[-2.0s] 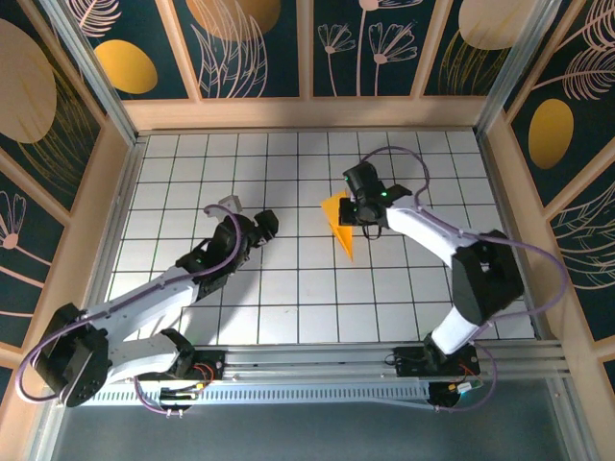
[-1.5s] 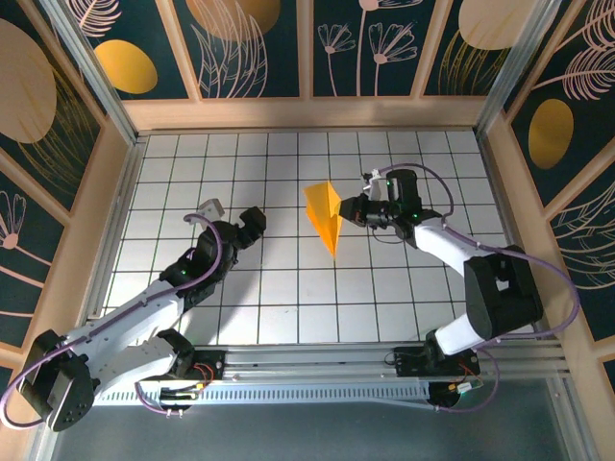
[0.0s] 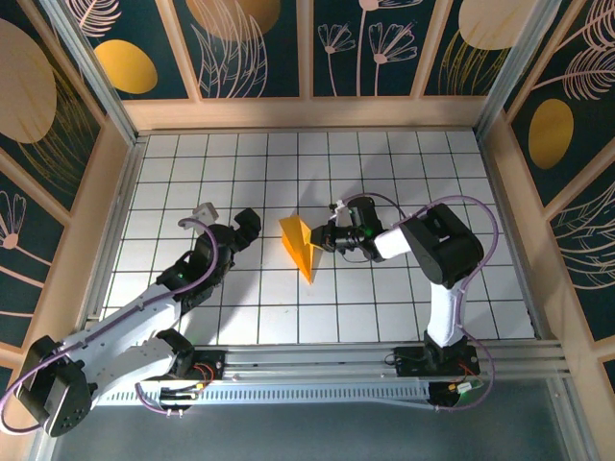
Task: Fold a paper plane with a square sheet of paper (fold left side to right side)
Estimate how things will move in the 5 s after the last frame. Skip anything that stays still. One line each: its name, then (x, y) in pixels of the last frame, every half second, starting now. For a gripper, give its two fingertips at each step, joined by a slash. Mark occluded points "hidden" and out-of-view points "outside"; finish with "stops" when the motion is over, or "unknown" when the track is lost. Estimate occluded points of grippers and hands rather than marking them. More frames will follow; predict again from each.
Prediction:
orange paper plane: (299, 242) (301, 245) (289, 246) (288, 247) (296, 246) (306, 244) (312, 243) stops
robot's left gripper: (222, 230)/(248, 213) (227, 234)/(253, 217) (234, 240)/(260, 224) (232, 246)/(254, 226) (228, 250)/(248, 230) (254, 245)/(269, 233) (286, 242)/(301, 233) (295, 243)/(304, 237) (299, 241)/(306, 236) stops
robot's right gripper: (307, 240)/(307, 241) (308, 242)/(310, 243) (312, 239)/(317, 241) (301, 237)/(313, 236) (302, 244)/(307, 243) (315, 243)/(318, 243) (315, 243)/(318, 243) (314, 244)/(318, 243) (319, 239)/(326, 238) (316, 235)/(325, 235) (307, 252)/(317, 252)

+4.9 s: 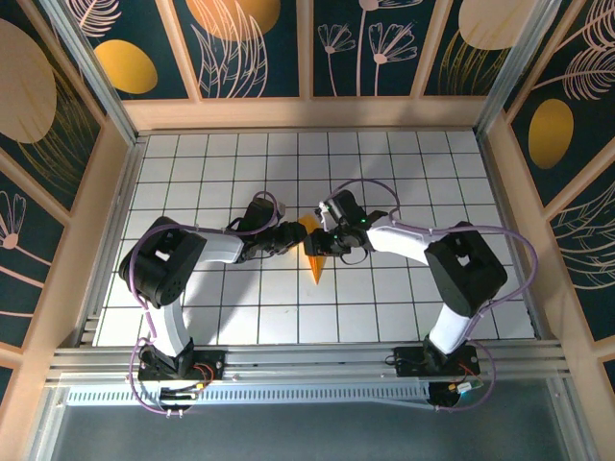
orange paper plane: (313, 243) (313, 243) (315, 241) (315, 239) (314, 236) (323, 223) (332, 210) (340, 197) (338, 197) stops
robot's left gripper: (300, 241)/(307, 236) (300, 241)/(307, 236) (300, 241)/(307, 236) (299, 241)/(307, 236) (282, 226)/(295, 218) (220, 221)/(246, 207) (199, 231)/(228, 216) (201, 235)/(231, 220) stops
robot's right gripper: (307, 251)/(317, 251) (310, 253)/(319, 253) (314, 254)/(319, 254) (313, 257)/(317, 256) (315, 254)/(315, 254) (335, 205)/(335, 205) (341, 205)/(341, 205) (341, 209)/(341, 209) (337, 209)/(345, 209) stops

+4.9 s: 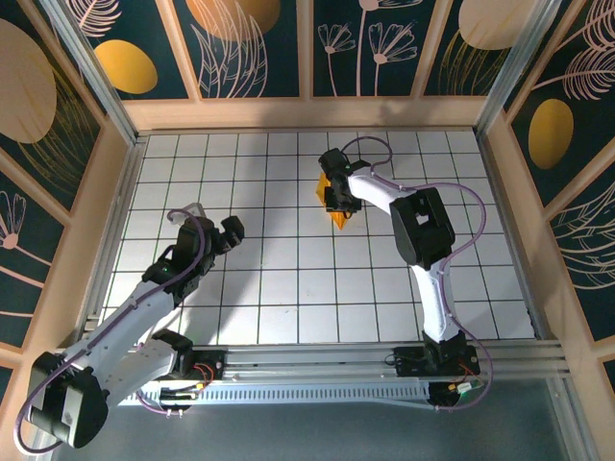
robot's right gripper: (335, 208)/(346, 209) (335, 208)/(347, 208) (336, 207)/(347, 207) (331, 205)/(342, 205) (333, 194)/(353, 194) (333, 204)/(352, 206) (331, 214)/(347, 215) (329, 215)/(343, 216) stops

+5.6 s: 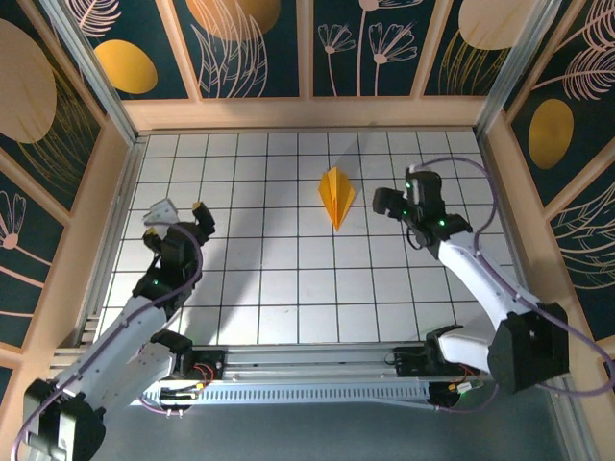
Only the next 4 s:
robot's left gripper: (159, 224)/(193, 206) (136, 234)/(172, 216) (142, 233)/(178, 219) (148, 222)/(185, 211) (157, 223)/(193, 215) (163, 230)/(198, 224) (159, 215)/(195, 208) stops
robot's right gripper: (381, 196)/(412, 201) (424, 216)/(458, 227) (418, 214)/(452, 221) (422, 204)/(455, 210) (417, 206)/(449, 211) stops

